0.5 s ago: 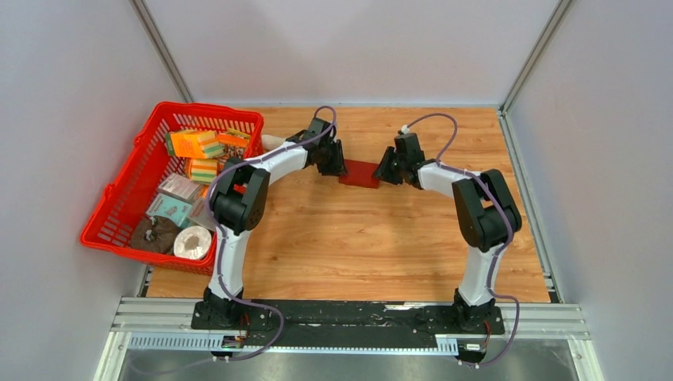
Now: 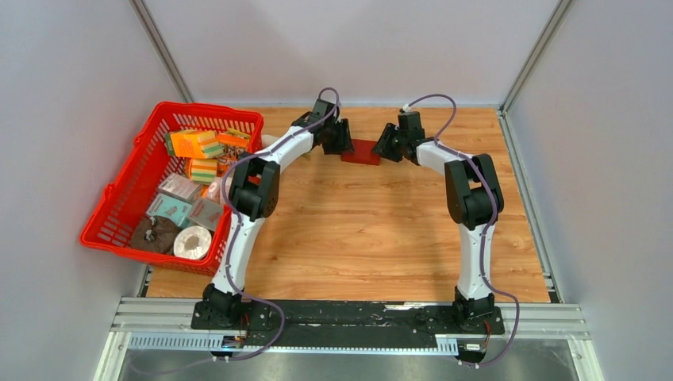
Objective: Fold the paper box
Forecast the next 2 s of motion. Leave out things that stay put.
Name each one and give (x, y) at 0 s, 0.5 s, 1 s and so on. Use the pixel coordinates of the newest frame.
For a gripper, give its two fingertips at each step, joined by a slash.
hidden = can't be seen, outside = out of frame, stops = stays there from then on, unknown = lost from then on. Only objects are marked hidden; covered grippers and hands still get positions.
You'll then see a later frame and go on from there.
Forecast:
robot's left gripper: (343, 153)/(355, 151) (323, 138)/(341, 138) (259, 156)/(278, 167) (229, 181)/(249, 202) (189, 158)/(212, 186)
robot's right gripper: (374, 150)/(382, 154) (403, 139)/(423, 146) (433, 185)/(463, 188) (467, 215)/(494, 204) (549, 244)/(577, 217)

